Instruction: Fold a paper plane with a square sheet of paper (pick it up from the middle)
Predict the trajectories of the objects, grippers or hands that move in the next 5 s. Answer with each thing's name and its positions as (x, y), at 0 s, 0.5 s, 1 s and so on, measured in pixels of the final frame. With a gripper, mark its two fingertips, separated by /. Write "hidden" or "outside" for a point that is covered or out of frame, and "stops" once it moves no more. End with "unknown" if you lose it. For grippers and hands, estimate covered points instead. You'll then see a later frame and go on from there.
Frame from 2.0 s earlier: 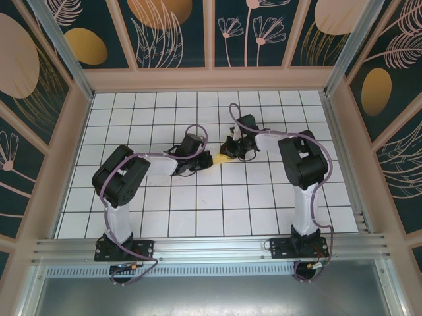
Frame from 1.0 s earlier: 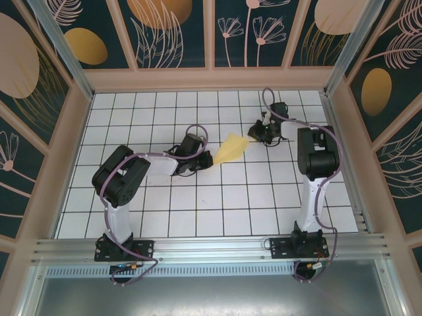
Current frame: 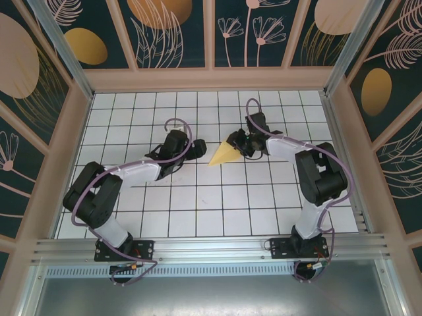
yellow folded paper: (230, 149) (230, 149) (229, 150) (228, 150) (224, 143) (217, 132) (212, 127) (211, 126) (210, 126) (206, 127) (200, 129)
robot's left gripper: (184, 148)/(202, 144) (179, 146)/(199, 142) (185, 147)/(203, 143) (189, 148)/(206, 145) (190, 149)/(204, 144) (198, 142)/(205, 136) (201, 141)/(205, 135) (202, 144)/(206, 137) (199, 148)/(205, 139) (202, 141)/(204, 136) (203, 139)/(204, 137)
robot's right gripper: (229, 142)/(235, 148) (232, 144)/(237, 150) (230, 143)/(235, 148) (226, 139)/(229, 141) (223, 141)/(224, 142) (216, 121)/(216, 121) (210, 121)/(210, 121) (209, 120)/(210, 120) (210, 120)/(210, 120) (206, 124)/(206, 124) (206, 128)/(206, 128)

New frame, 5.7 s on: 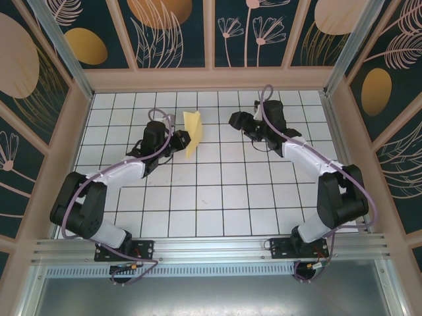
yellow folded paper: (192, 131) hidden (181, 151) (183, 151) (186, 152) (198, 153) (210, 155) (218, 155) (215, 156) (211, 157) (210, 157)
robot's left gripper: (189, 136)/(190, 136) (169, 143)/(170, 143) (178, 152)/(187, 153) (166, 139)/(187, 136) (134, 153)/(155, 144) (136, 153)/(156, 143) (144, 151)/(163, 142) (147, 151)/(165, 142) (148, 152)/(166, 143) (150, 151)/(167, 143) (152, 152)/(169, 144)
robot's right gripper: (230, 120)/(240, 127) (240, 128)/(252, 136) (245, 130)/(256, 138) (217, 136)/(230, 142) (173, 150)/(184, 151) (179, 158)/(189, 159) (208, 165)/(217, 164) (212, 138)/(222, 139) (210, 142)/(220, 143) (196, 150)/(206, 150) (201, 142)/(221, 138)

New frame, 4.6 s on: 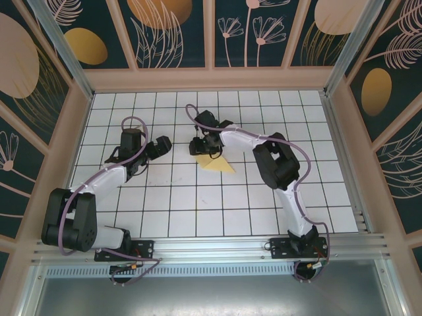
robot's left gripper: (150, 151)/(167, 143) (153, 153)/(170, 144) (166, 153)/(182, 146) (179, 157)/(192, 151) (185, 162)/(196, 156) (195, 162)/(203, 157) (200, 161)/(205, 157) (199, 160)/(204, 156) (197, 161)/(202, 157) stops
robot's right gripper: (194, 152)/(203, 152) (205, 137)/(226, 132) (222, 151)/(240, 142) (221, 156)/(237, 148) (225, 159)/(240, 153) (227, 160)/(241, 154) (227, 160)/(241, 154) (224, 159)/(239, 154) (224, 152)/(239, 148) (221, 159)/(234, 154) (222, 160)/(236, 156)

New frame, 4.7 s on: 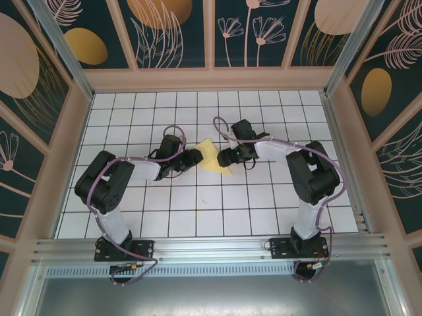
robot's left gripper: (196, 161)/(202, 157) (194, 162)/(201, 157) (194, 163)/(202, 158) (194, 163)/(202, 158) (194, 163)/(202, 158) (194, 163)/(202, 158) (194, 163)/(203, 158) (197, 162)/(206, 156) (200, 157)/(209, 148) (201, 154)/(208, 146) (204, 150)/(205, 148)
robot's right gripper: (222, 162)/(235, 157) (222, 160)/(236, 156) (224, 159)/(236, 156) (221, 149)/(231, 148) (219, 159)/(225, 159) (218, 160)/(221, 159) (218, 156)/(219, 156) (218, 151)/(218, 151) stops

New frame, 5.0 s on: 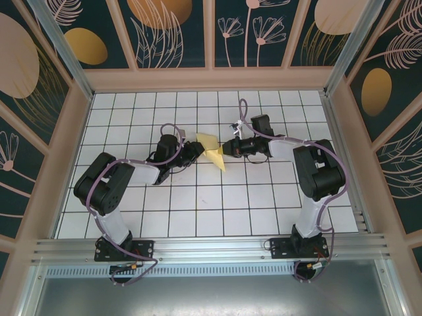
robot's left gripper: (204, 150)/(205, 148) (203, 150)/(205, 149) (202, 151)/(203, 150) (201, 150)/(201, 149) (201, 150)/(201, 150) (201, 148)/(201, 148) (200, 148)/(200, 148) (196, 152)/(201, 146) (189, 149)/(200, 139) (193, 153)/(201, 148) (196, 154)/(202, 151)
robot's right gripper: (219, 152)/(219, 152) (223, 153)/(225, 153) (221, 149)/(233, 147) (211, 163)/(221, 157) (207, 165)/(217, 158) (209, 163)/(216, 158) (208, 158)/(212, 155) (210, 156)/(211, 156) (213, 156)/(214, 156) (215, 157)/(215, 157) (214, 159)/(215, 159)

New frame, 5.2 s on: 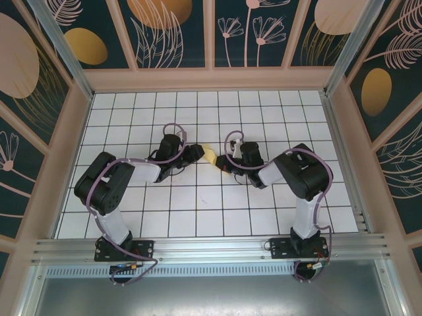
robot's left gripper: (198, 154)/(203, 151) (200, 153)/(205, 151) (203, 153)/(208, 151) (205, 151)/(209, 149) (207, 150)/(210, 149) (206, 150)/(209, 149) (207, 149)/(210, 148) (207, 149)/(210, 147) (207, 149)/(210, 147) (207, 148)/(211, 147) (203, 141)/(209, 138)

